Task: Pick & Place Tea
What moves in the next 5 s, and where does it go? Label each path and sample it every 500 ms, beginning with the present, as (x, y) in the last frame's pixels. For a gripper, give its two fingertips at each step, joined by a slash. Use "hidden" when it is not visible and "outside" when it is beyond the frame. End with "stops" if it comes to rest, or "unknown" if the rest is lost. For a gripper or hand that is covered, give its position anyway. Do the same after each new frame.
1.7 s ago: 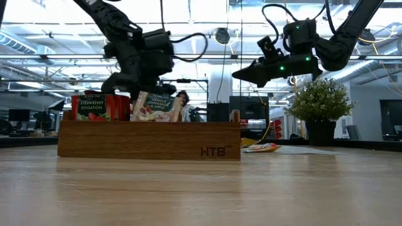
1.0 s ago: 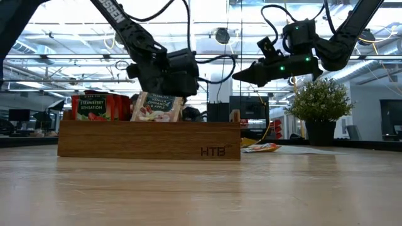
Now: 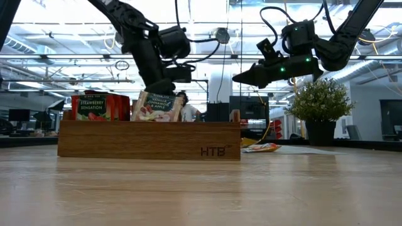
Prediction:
tan tea packet with barcode: hidden hidden hidden (175, 117) (195, 66) (205, 45) (205, 47) (204, 49) (205, 58) (207, 68) (209, 78)
robot's left gripper: (176, 125)/(176, 126) (164, 140)/(168, 140) (162, 155)/(165, 157) (172, 123)/(172, 123) (193, 72)/(193, 72) (204, 51)/(204, 51) (207, 45)/(207, 45) (205, 52)/(205, 51) (204, 54)/(204, 54) (189, 69)/(190, 68) (202, 60)/(203, 54)
robot's right gripper: (232, 78)/(232, 78) (232, 78)/(232, 78) (232, 78)/(232, 78) (232, 78)/(232, 78) (223, 59)/(223, 59) (222, 54)/(220, 56) (217, 41)/(216, 44) (205, 46)/(204, 49) (207, 48)/(207, 49) (212, 66)/(212, 66) (212, 75)/(212, 75)

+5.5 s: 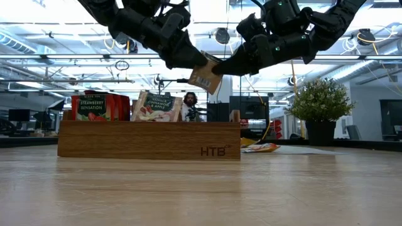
tan tea packet with barcode: (207, 73) (193, 71) (179, 70) (169, 76) (163, 89) (154, 104) (144, 121) (143, 117) (144, 111) stops
wooden tea box: (150, 138) (150, 138) (150, 138) (150, 138) (150, 138) (147, 138) (143, 139) stops
robot's left gripper: (205, 68)/(207, 63) (206, 55)/(206, 55) (183, 47)/(183, 47) (162, 31)/(162, 31) (155, 53)/(155, 53) (155, 75)/(155, 75) (142, 96)/(142, 96) (143, 93)/(143, 93) (152, 74)/(150, 67) (149, 37)/(146, 24) (114, 44)/(116, 39)
robot's right gripper: (211, 70)/(211, 70) (211, 69)/(211, 69) (216, 77)/(216, 77) (215, 74)/(215, 74) (215, 74)/(215, 74) (215, 74)/(215, 74) (215, 74)/(215, 74) (215, 74)/(215, 74) (215, 74)/(215, 74) (215, 74)/(215, 74) (221, 84)/(221, 84)

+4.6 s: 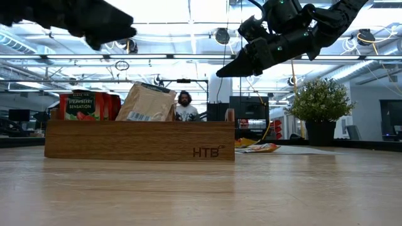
robot's left gripper: (141, 31)/(138, 19) (113, 47)/(115, 42) (115, 47)/(118, 43) (128, 116)/(129, 117) (131, 142)/(131, 142) (141, 135)/(142, 135) (128, 137)/(128, 137) (117, 148)/(117, 148) (117, 143)/(118, 143) (112, 144)/(115, 145) (116, 137)/(125, 138)
robot's right gripper: (215, 74)/(215, 74) (221, 85)/(221, 85) (213, 81)/(213, 81) (215, 83)/(215, 83) (218, 90)/(218, 90) (223, 98)/(223, 98) (226, 103)/(226, 103) stops

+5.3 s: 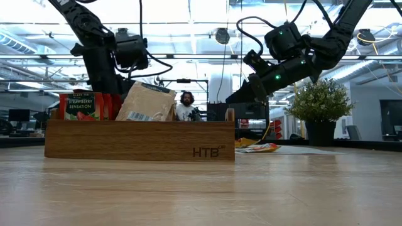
yellow tea packet: hidden hidden hidden hidden (156, 92) (156, 92) (156, 92) (156, 92) (157, 92) (158, 91) (160, 82)
robot's left gripper: (118, 138)/(127, 138) (116, 150)/(126, 151) (118, 153)/(120, 153) (139, 112)/(138, 113) (156, 95)/(156, 96) (159, 96)/(158, 97) (158, 95)/(158, 96) (157, 94)/(157, 95) (158, 94)/(157, 94) (158, 94)/(158, 94) (165, 80)/(164, 82)
robot's right gripper: (225, 101)/(225, 101) (225, 101)/(225, 101) (225, 101)/(225, 101) (208, 77)/(208, 77) (172, 79)/(172, 83) (164, 76)/(165, 81) (166, 82)/(166, 83) (169, 90)/(171, 97) (168, 79)/(168, 86) (166, 81)/(166, 81) (165, 73)/(165, 73)

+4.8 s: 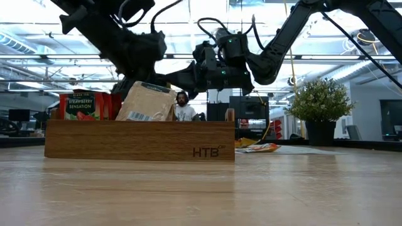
tan tea packet with barcode: (145, 110) (145, 110) (145, 110) (145, 110) (145, 110) (145, 110) (145, 110) (145, 110) (152, 110) (160, 110) (164, 111)
yellow tea packet: (158, 90) (163, 70) (200, 62) (201, 88) (201, 114) (202, 128) (203, 133) (203, 136) hidden hidden hidden
wooden tea box: (140, 139) (140, 139) (140, 139) (140, 139) (140, 139) (140, 139) (140, 139) (140, 139) (147, 139) (155, 139) (159, 138)
robot's left gripper: (162, 91)/(162, 92) (160, 53)/(159, 56) (149, 47)/(149, 47) (155, 35)/(156, 35) (155, 40)/(155, 39) (154, 44)/(155, 43) stops
robot's right gripper: (164, 78)/(164, 78) (172, 61)/(172, 61) (205, 48)/(205, 48) (203, 80)/(203, 80) (210, 93)/(210, 93) (207, 105)/(207, 105) (203, 102)/(205, 99) (204, 78)/(203, 78) (198, 128)/(198, 128) (215, 150)/(215, 150) (215, 139)/(215, 139)

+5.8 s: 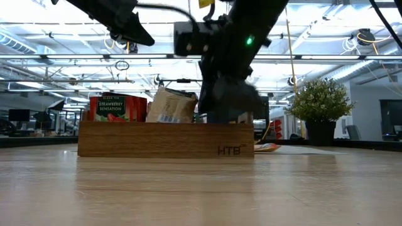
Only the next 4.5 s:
tan tea packet with barcode: (171, 112) (174, 113) (178, 114) (181, 116) (174, 115) stops
orange-yellow tea packet: (260, 148) (266, 149) (273, 149) (279, 150) (300, 153) (300, 153) (300, 153) (300, 153) (296, 144) (304, 156)
white paper sheet: (289, 150) (289, 146) (289, 142) (289, 137) (291, 151) stops
robot's right gripper: (202, 111)/(202, 111) (228, 148)/(228, 148) (219, 153)/(219, 153) (219, 141)/(219, 141) (210, 132)/(210, 132) (210, 127)/(210, 126) (273, 96)/(271, 95) (332, 144)/(321, 135) (293, 153)/(287, 144) (324, 143)/(308, 143)

